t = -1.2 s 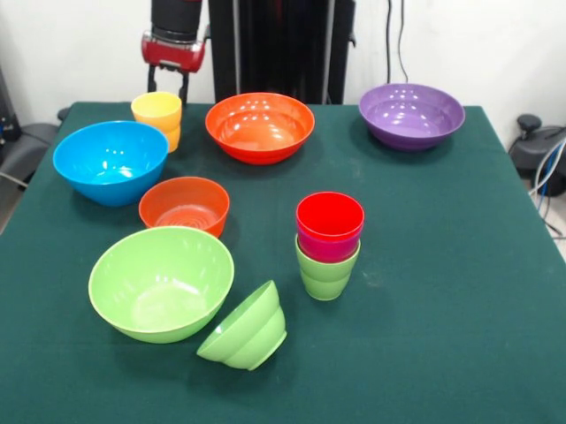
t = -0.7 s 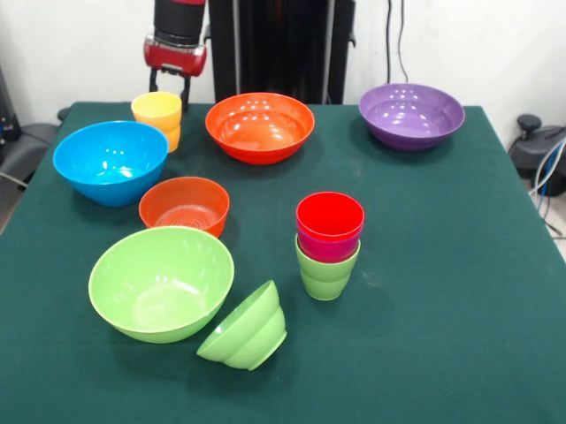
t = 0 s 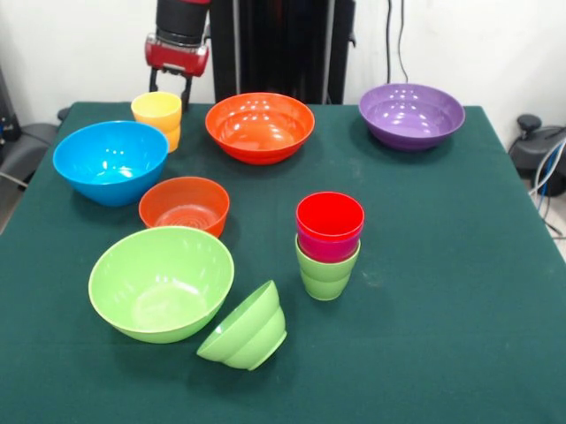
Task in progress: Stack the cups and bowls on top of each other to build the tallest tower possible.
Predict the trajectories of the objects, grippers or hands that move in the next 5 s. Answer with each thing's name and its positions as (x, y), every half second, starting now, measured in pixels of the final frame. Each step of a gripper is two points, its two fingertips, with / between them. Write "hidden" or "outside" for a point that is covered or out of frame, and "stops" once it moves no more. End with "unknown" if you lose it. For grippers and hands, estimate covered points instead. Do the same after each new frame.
gripper: (182, 108)/(159, 103) (179, 107)/(156, 103) (175, 103)/(151, 98) (166, 91)/(142, 86) (161, 90)/(135, 84) (168, 92)/(142, 86) (179, 94)/(153, 88) (182, 89)/(156, 82) (183, 86)/(157, 80) (210, 92)/(184, 87) (218, 92)/(193, 87)

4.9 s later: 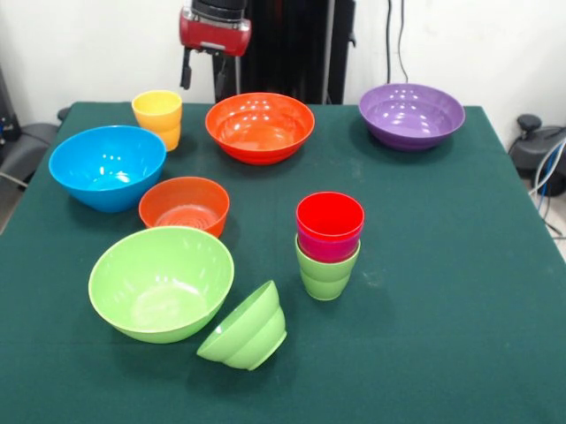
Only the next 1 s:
gripper: (219, 92)/(193, 88) (212, 91)/(187, 86) (205, 89)/(179, 83)

